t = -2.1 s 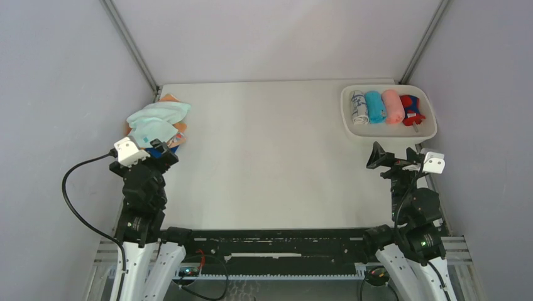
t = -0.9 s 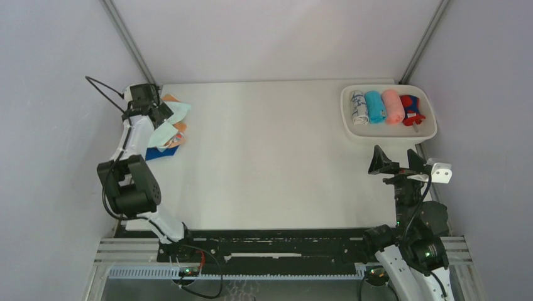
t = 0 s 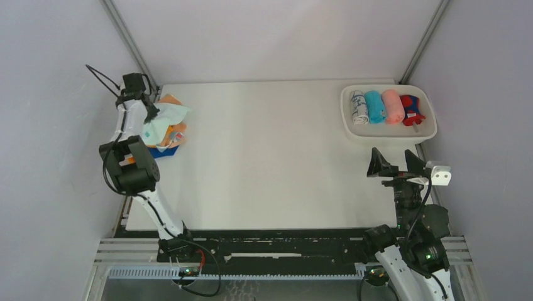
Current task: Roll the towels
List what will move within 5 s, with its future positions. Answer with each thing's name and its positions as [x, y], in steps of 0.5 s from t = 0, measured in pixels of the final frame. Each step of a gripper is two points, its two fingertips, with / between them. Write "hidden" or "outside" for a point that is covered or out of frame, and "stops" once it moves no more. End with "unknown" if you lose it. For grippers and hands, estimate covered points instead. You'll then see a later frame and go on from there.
mint green towel: [161, 121] [175, 93] [262, 140] [290, 157] [290, 157] [290, 157] [290, 157] [280, 161] [268, 165] stops
robot's left gripper: [149, 119]/[151, 119] [179, 64]/[180, 64] [237, 109]/[246, 110] [220, 147]/[238, 147] [224, 158]/[235, 156] [228, 160]/[237, 158] [233, 159]/[236, 159] [221, 165]/[221, 165] [210, 175]/[210, 175] stops
robot's right gripper: [374, 147]/[404, 149] [373, 148]/[403, 149] [360, 148]/[390, 146] [324, 153]/[348, 147] [318, 164]/[341, 161] [316, 166]/[339, 163] [317, 165]/[340, 162] [311, 169]/[333, 165] [299, 147]/[318, 143] [304, 137]/[312, 135] [300, 138]/[307, 136]

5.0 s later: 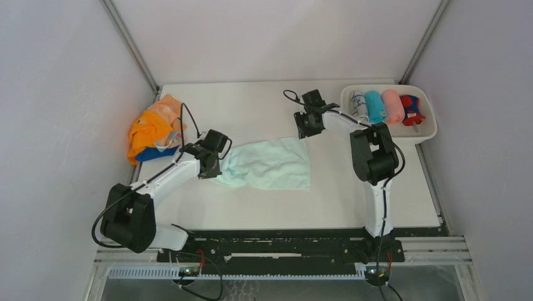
mint green towel: [268, 165] [268, 165] [268, 165] [270, 165] [260, 117] [261, 138] [268, 162] [272, 164] stops
robot's left gripper: [209, 175]/[209, 175] [209, 175]/[209, 175] [209, 175]/[209, 175] [203, 170]/[203, 170] [186, 111]/[186, 111] [171, 132]/[171, 132] [197, 148]/[197, 148] [212, 139]/[212, 139] [211, 134]/[211, 134] [209, 136]/[209, 136] [207, 152]/[207, 152]
robot's right gripper: [300, 138]/[307, 136] [298, 138]/[303, 136] [300, 138]/[306, 137] [311, 138]/[312, 138] [331, 95]/[331, 95] [340, 116]/[341, 116] [333, 132]/[333, 132] [330, 132]/[331, 132] [330, 128]/[331, 127] [334, 126]/[334, 126] [335, 141]/[336, 141]

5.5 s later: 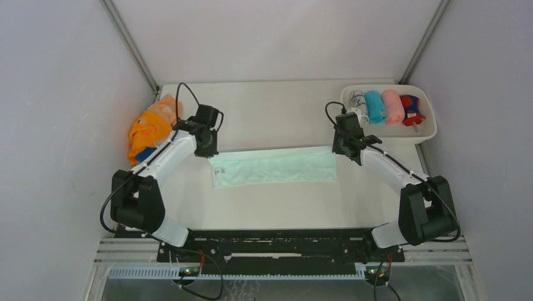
robot's left gripper: [208, 156]/[208, 156] [209, 163]/[209, 163] [207, 167]/[209, 167] [191, 166]/[208, 166] [209, 167]/[222, 165] [203, 167]/[213, 160] [206, 167]/[214, 161] [210, 161]/[210, 161] [206, 156]/[206, 156] [204, 152]/[204, 152] [194, 151]/[203, 146]
robot's right gripper: [339, 147]/[340, 147] [340, 157]/[340, 157] [337, 162]/[339, 162] [336, 159]/[345, 161] [320, 166]/[329, 167] [315, 170]/[323, 171] [313, 173]/[321, 174] stops

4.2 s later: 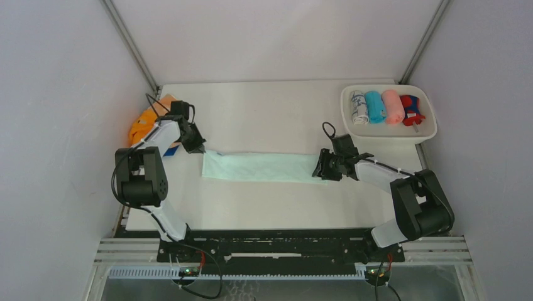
robot's left gripper: [204, 151]/[204, 151] [201, 155]/[204, 154] [194, 147]/[204, 142] [199, 153]/[205, 149] [204, 155]/[206, 153] [205, 153]/[205, 153] [205, 152]/[205, 152] [202, 146]/[202, 146] [202, 147]/[204, 146] [215, 154]/[216, 154] [212, 156]/[213, 155]
robot's right gripper: [313, 176]/[322, 178] [312, 175]/[321, 177] [310, 174]/[319, 176] [309, 177]/[318, 178] [307, 176]/[316, 178] [307, 176]/[316, 178] [308, 176]/[317, 178] [312, 177]/[321, 178] [311, 176]/[321, 178] [315, 157]/[325, 160] [318, 154]/[326, 157]

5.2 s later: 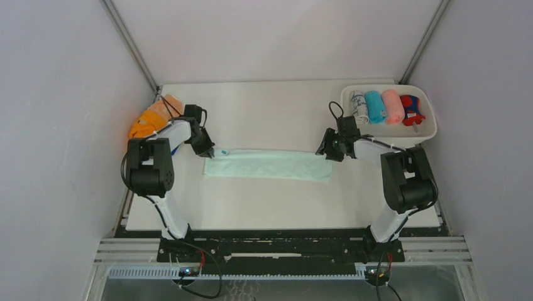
mint green towel: [268, 165] [269, 165] [269, 166] [268, 169] [267, 172] [276, 171] [286, 171] [286, 169] [281, 169] [275, 170] [273, 172]
robot's left gripper: [211, 156]/[212, 155] [214, 152]/[219, 150] [216, 173]/[221, 170] [201, 179]/[216, 170] [174, 164]/[198, 155] [170, 163]/[195, 155] [173, 163]/[198, 156] [201, 174]/[221, 164] [228, 169]/[237, 163] [236, 171]/[241, 167] [239, 171]/[241, 169]
robot's right gripper: [318, 153]/[327, 157] [315, 161]/[324, 164] [322, 172]/[331, 176] [331, 165]/[342, 168] [325, 168]/[336, 168] [324, 172]/[331, 172] [343, 168]/[344, 168] [336, 145]/[336, 145] [299, 149]/[299, 149] [275, 155]/[276, 155] [260, 164]/[261, 164]

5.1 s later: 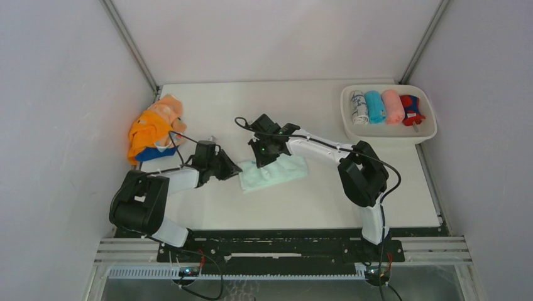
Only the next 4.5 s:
robot's left gripper: [239, 171]/[241, 170] [241, 172]/[241, 172] [241, 172]/[242, 172] [242, 172]/[242, 172] [238, 174]/[240, 172] [225, 172]/[234, 167] [248, 172]/[253, 169] [241, 168]/[248, 163] [244, 164]/[250, 160] [245, 164]/[249, 160]
robot's right gripper: [258, 167]/[259, 166] [255, 169]/[256, 169] [251, 175]/[253, 174] [246, 173]/[248, 172] [243, 174]/[248, 172] [271, 166]/[277, 166] [285, 169]/[289, 172] [288, 166]/[291, 169] [273, 147]/[276, 150] [281, 146]/[284, 150]

